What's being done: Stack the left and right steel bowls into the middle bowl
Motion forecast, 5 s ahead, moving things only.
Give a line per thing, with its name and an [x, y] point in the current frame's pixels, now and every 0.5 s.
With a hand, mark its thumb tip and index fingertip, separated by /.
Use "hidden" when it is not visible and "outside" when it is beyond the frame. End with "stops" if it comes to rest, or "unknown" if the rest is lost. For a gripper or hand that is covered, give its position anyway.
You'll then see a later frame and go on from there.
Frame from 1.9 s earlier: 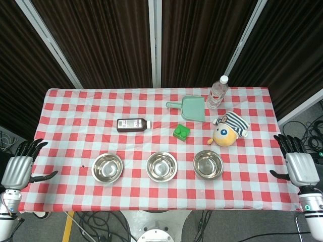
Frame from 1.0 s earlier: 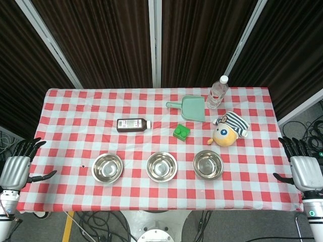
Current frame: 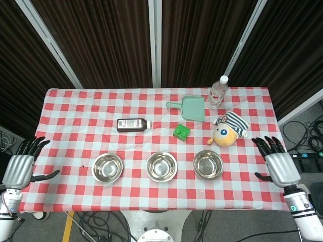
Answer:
steel bowl: [208, 165] [208, 165] [208, 164] [207, 161] [207, 159] [205, 156] [194, 157] [174, 155] [163, 163] [158, 167] [159, 167]
left robot hand: [60, 170]/[50, 141] [56, 170]/[45, 141] [51, 171]/[38, 141] [45, 168]/[28, 140] [42, 169]/[29, 140] [41, 169]/[29, 140] [40, 170]/[27, 141] [38, 171]/[26, 143] [37, 172]/[25, 144] [38, 173]/[25, 145] [41, 173]/[30, 145]
right robot hand: [255, 173]/[252, 139] [223, 180]/[212, 159] [216, 182]/[205, 165] [211, 176]/[202, 164] [208, 173]/[201, 163] [208, 169]/[202, 159] [203, 164]/[197, 155] [179, 163]/[175, 155] [168, 171]/[163, 161] [169, 176]/[161, 167] [194, 172]/[176, 152]

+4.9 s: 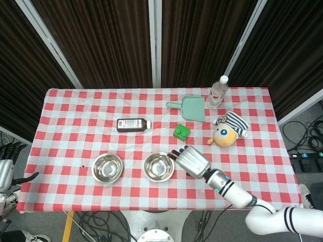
steel bowl: [107, 168] [107, 168] [107, 168] [107, 168] [107, 168] [107, 168] [107, 168] [106, 167] [107, 167] [110, 166] [127, 164]
left robot hand: [39, 172]/[27, 145] [57, 175]/[51, 146] [82, 187]/[87, 159] [95, 193]/[106, 167] [97, 190]/[109, 169] [98, 186]/[108, 170] [101, 184]/[108, 171] [103, 182]/[110, 172] [104, 182]/[111, 172] [107, 180]/[114, 170] [124, 179]/[131, 168]
right robot hand: [186, 174]/[168, 155] [241, 163]/[233, 136] [256, 160]/[251, 130] [266, 155]/[263, 125] [271, 153]/[269, 124] [271, 153]/[269, 124] [271, 152]/[269, 124] [272, 152]/[270, 124] [273, 152]/[271, 124] [274, 150]/[274, 120] [281, 143]/[287, 111]

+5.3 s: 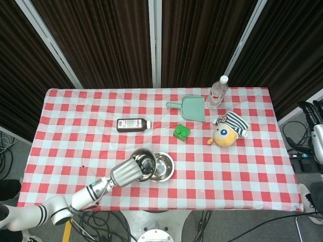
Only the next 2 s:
steel bowl: [143, 164] [157, 167] [159, 167] stops
left robot hand: [140, 178]/[146, 168] [153, 181]/[159, 171] [156, 181]/[161, 171] [154, 177]/[160, 168] [135, 162]/[140, 154]
right robot hand: [287, 138]/[298, 103] [296, 129]/[319, 92] [298, 128]/[322, 93] [299, 129]/[322, 94] [292, 131]/[315, 94]

